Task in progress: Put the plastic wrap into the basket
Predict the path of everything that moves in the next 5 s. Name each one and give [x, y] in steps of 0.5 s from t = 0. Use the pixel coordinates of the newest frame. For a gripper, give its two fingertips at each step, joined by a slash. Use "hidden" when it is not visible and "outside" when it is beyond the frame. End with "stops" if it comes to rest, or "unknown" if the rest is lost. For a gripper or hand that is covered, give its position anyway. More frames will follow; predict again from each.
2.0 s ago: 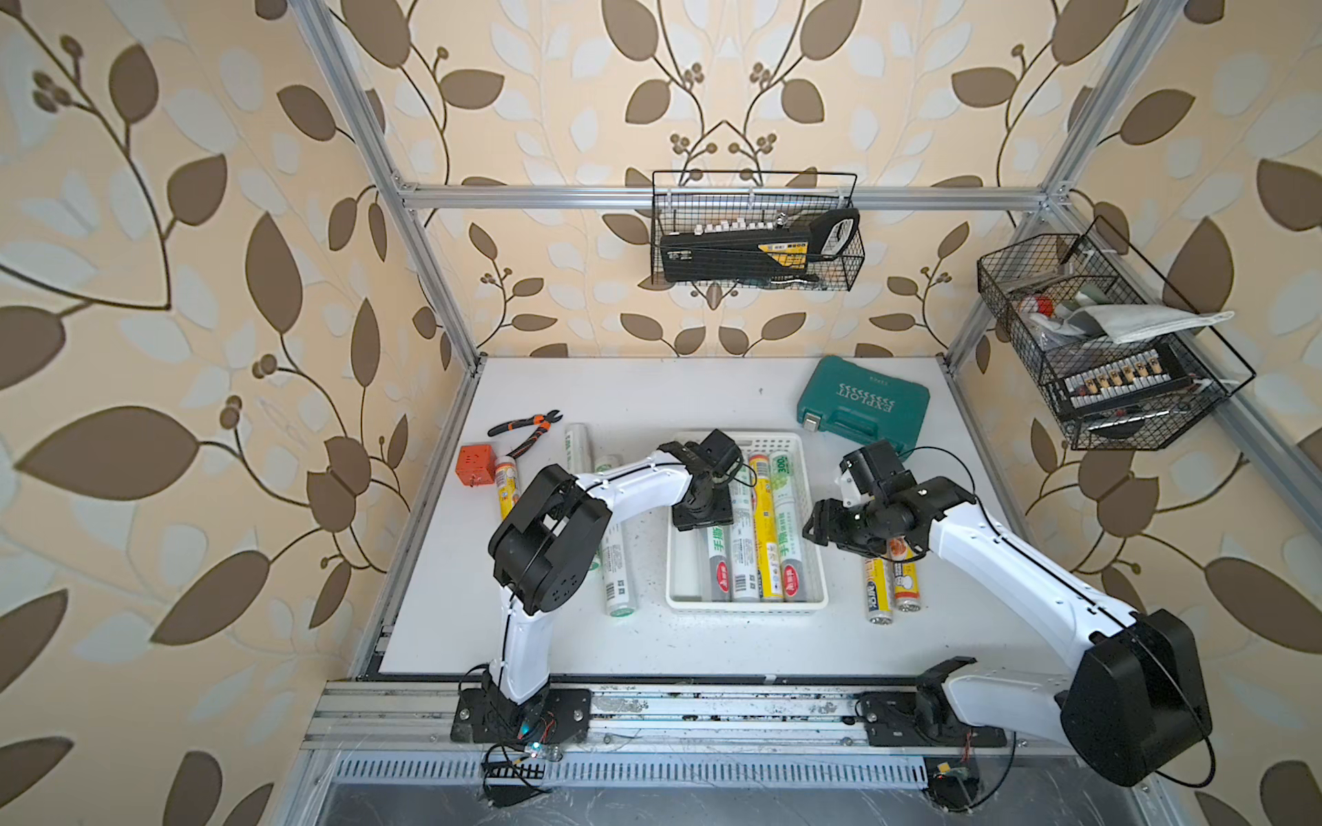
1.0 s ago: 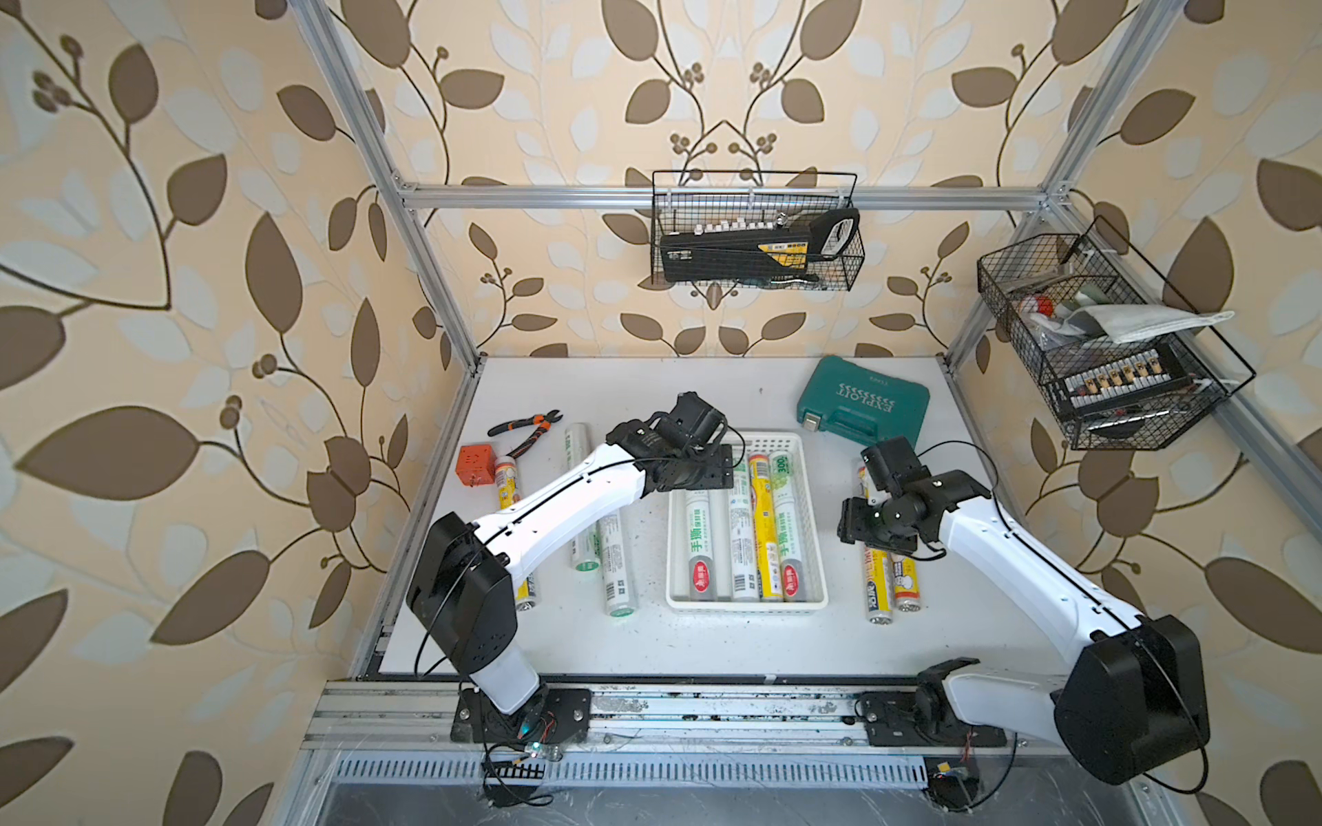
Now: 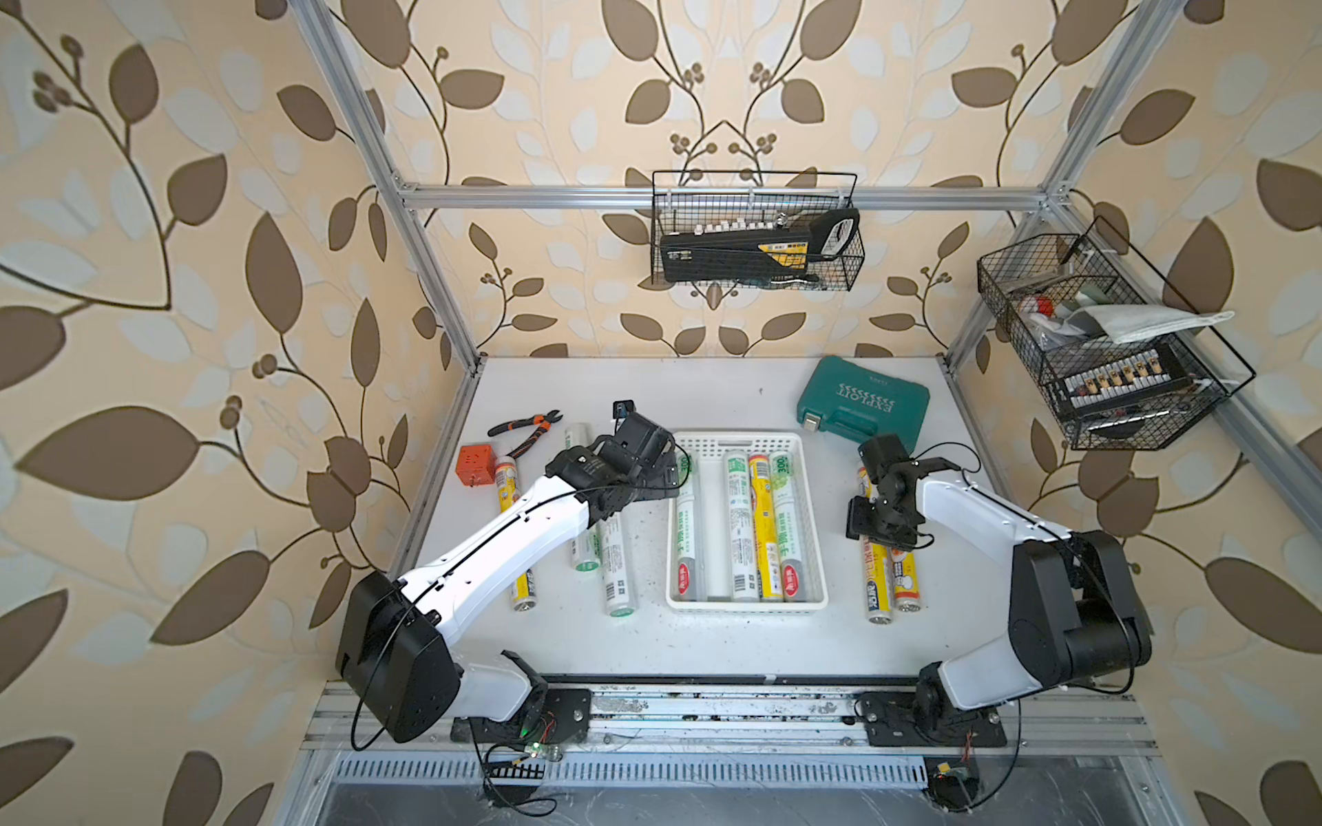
slim white plastic wrap roll: [740, 527] [740, 527] [740, 527] [740, 527] [731, 527] [721, 527] stops
yellow plastic wrap roll with black lettering: [874, 543] [867, 539] [855, 537] [837, 520] [801, 483] [746, 502] [725, 510] [731, 520] [738, 526] stops
left gripper: [632, 494]/[673, 494] [632, 496]/[673, 496] [632, 496]/[673, 496] [626, 502]/[667, 502] [620, 506]/[661, 506] [611, 510]/[653, 510] stops
right gripper: [849, 535]/[886, 541] [847, 537]/[882, 543] [843, 533]/[870, 537] [824, 518]/[851, 522] [787, 485]/[814, 491] [731, 496]/[760, 502] [711, 508]/[740, 512] [716, 518]/[745, 521] [723, 524]/[752, 526] [728, 525]/[757, 527] [737, 515]/[766, 518]

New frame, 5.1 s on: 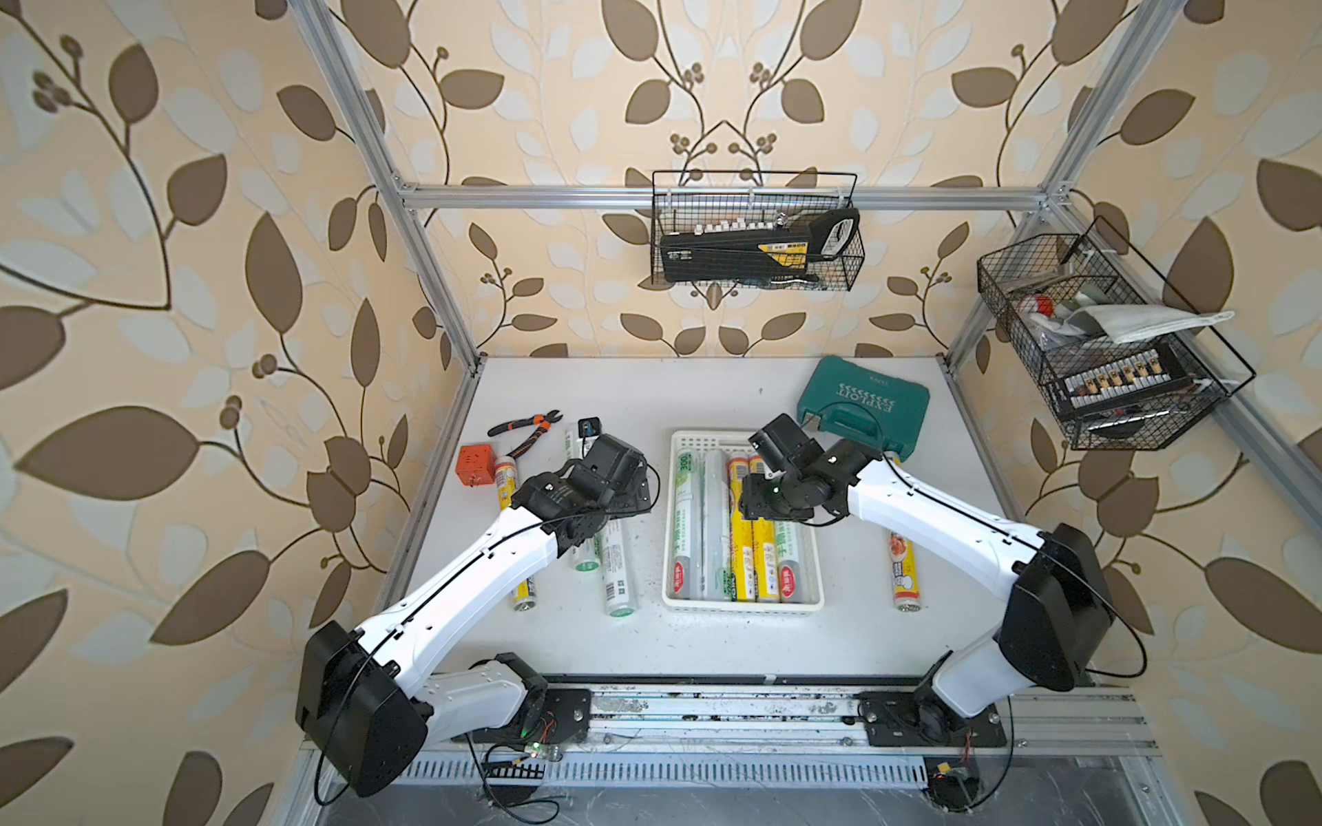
thick white-green plastic wrap roll: [614, 537] [614, 537] [614, 537] [614, 537] [618, 537] [621, 537] [622, 504] [658, 494] [683, 498] [703, 505] [708, 514]
left gripper: [605, 510]/[647, 510] [604, 517]/[645, 512] [607, 529]/[649, 522] [605, 536]/[645, 530] [605, 544]/[639, 539] [607, 547]/[635, 543] [607, 514]/[636, 510] [644, 504]/[673, 502] [668, 509]/[697, 508] [688, 515]/[717, 515] [694, 522]/[723, 522]
right gripper: [740, 512]/[768, 516] [757, 508]/[781, 515] [770, 510]/[791, 518] [777, 512]/[797, 520] [797, 519]/[815, 529] [821, 518]/[836, 528] [830, 518]/[844, 528] stops

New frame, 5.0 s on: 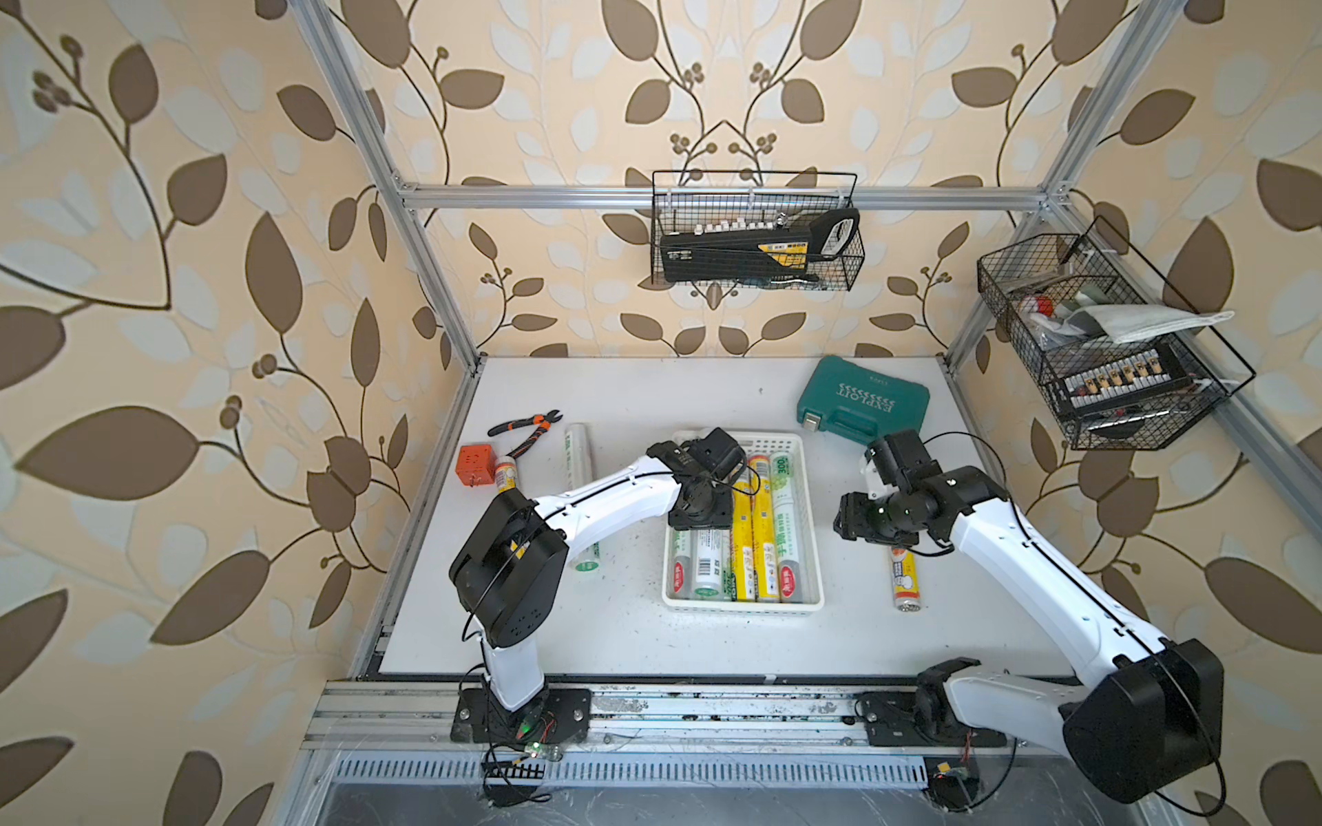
yellow plastic wrap roll with red lettering: [899, 531] [899, 531] [899, 531] [899, 531] [894, 530] [889, 529] [884, 529] [869, 519] [854, 509] [795, 504] [781, 517]
left gripper: [694, 522]/[723, 522] [689, 526]/[719, 526] [686, 514]/[729, 514] [660, 500]/[703, 502] [648, 501]/[690, 503] [639, 504]/[681, 506] [630, 508]/[671, 510] stops
right gripper: [834, 525]/[849, 535] [834, 525]/[849, 535] [849, 522]/[867, 531] [863, 526]/[893, 536] [867, 525]/[899, 535] [868, 523]/[900, 532] [870, 520]/[901, 529] [855, 512]/[885, 521] [840, 504]/[869, 513] [781, 500]/[810, 506] [765, 513]/[794, 519]

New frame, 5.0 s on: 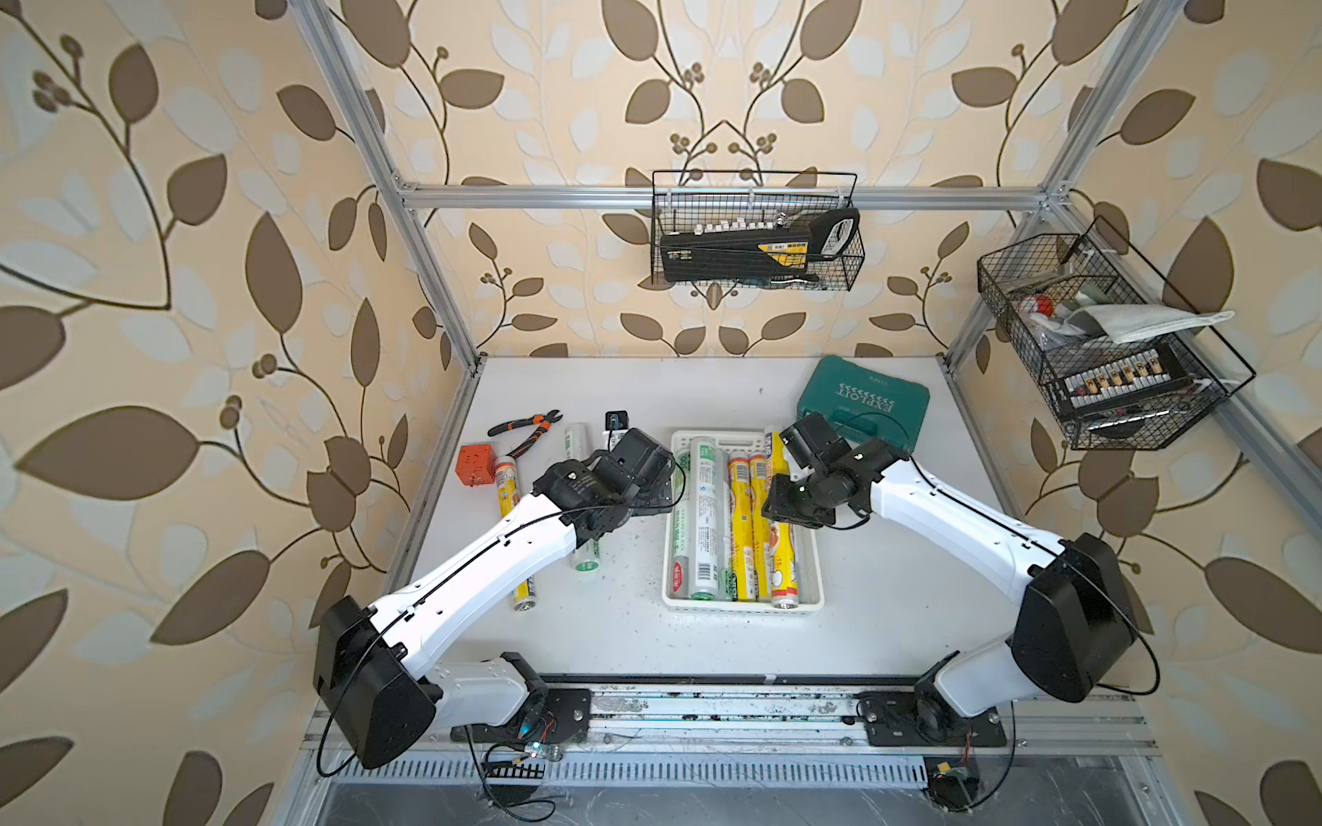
left gripper: [626, 508]/[667, 510] [625, 512]/[667, 514] [623, 512]/[665, 514] [621, 512]/[662, 514] [607, 506]/[648, 505] [571, 501]/[610, 492] [534, 523]/[570, 505] [517, 538]/[553, 516] stops

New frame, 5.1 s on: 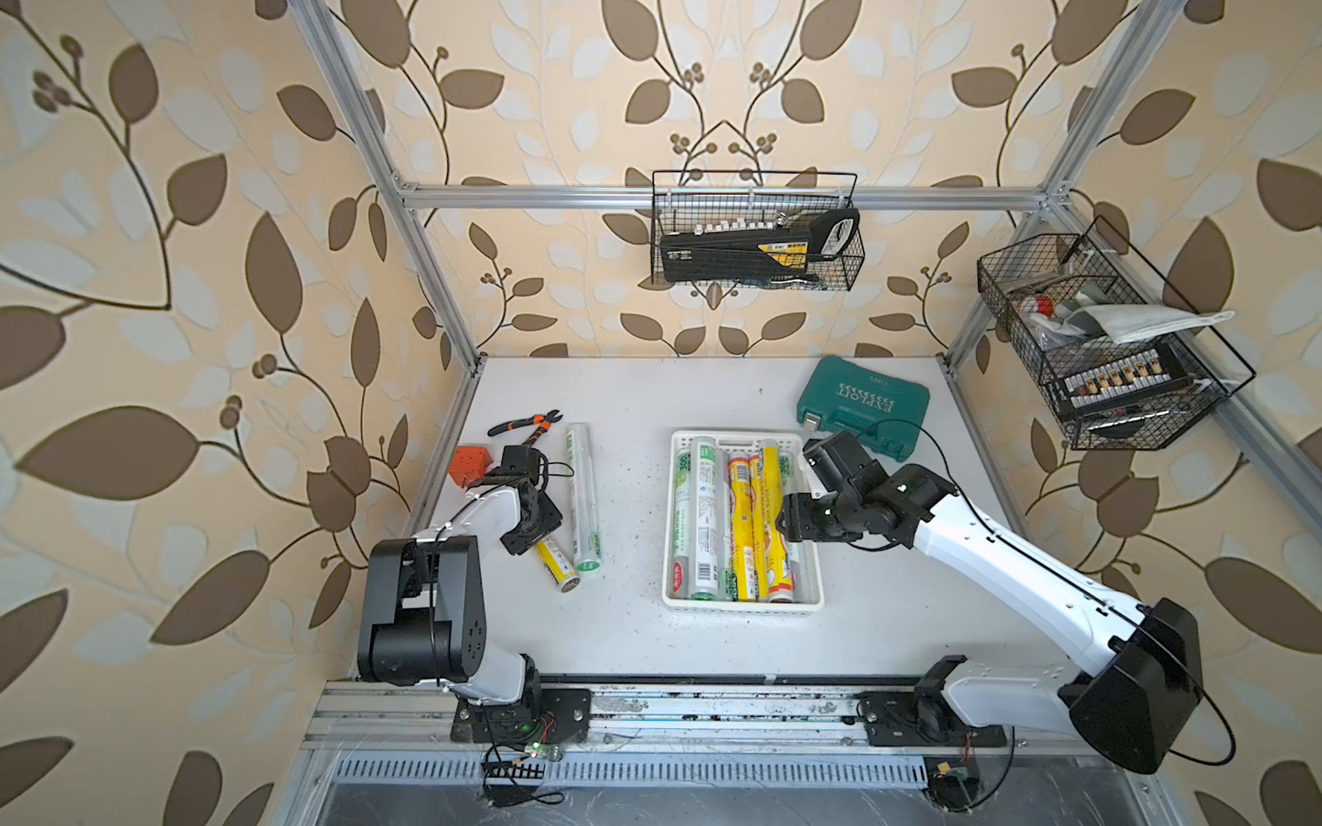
yellow plastic wrap roll with orange end: [531, 527] [539, 494] [605, 452] [706, 471] [756, 500] [753, 508] [752, 517] stops
left gripper: [520, 537]/[545, 522] [529, 506]/[556, 491] [595, 475]/[624, 467] [694, 491]/[723, 489] [742, 520]/[770, 520] [740, 526]/[769, 526] [739, 531]/[768, 531] [737, 535]/[768, 535] [732, 516]/[774, 516] [675, 502]/[717, 500] [621, 500]/[662, 495]
right gripper: [779, 525]/[797, 535] [779, 527]/[797, 537] [785, 522]/[801, 533] [810, 516]/[824, 529] [816, 514]/[830, 525] [816, 518]/[830, 528] [816, 519]/[830, 530] [816, 520]/[830, 533] [814, 515]/[829, 526] stops

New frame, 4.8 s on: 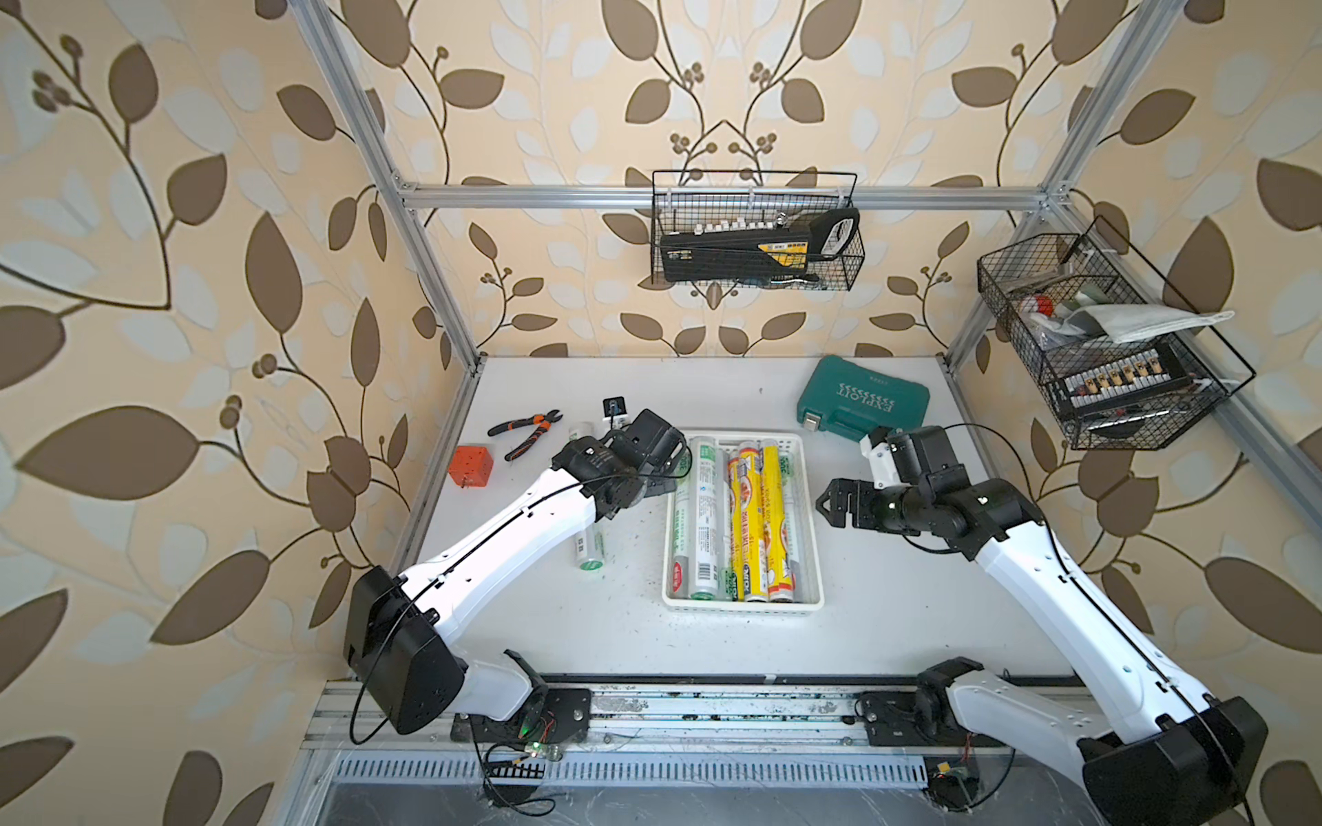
pale green plastic wrap roll: [587, 496] [587, 496] [587, 496] [585, 496] [585, 496] [585, 496] [636, 472] [704, 488] [733, 511] stops
left gripper: [628, 494]/[669, 489] [607, 512]/[649, 506] [578, 518]/[618, 508] [570, 517]/[609, 506] [570, 505]/[602, 498] [572, 500]/[599, 494] [622, 473]/[650, 469] [689, 488]/[718, 487] [719, 509]/[750, 509] stops

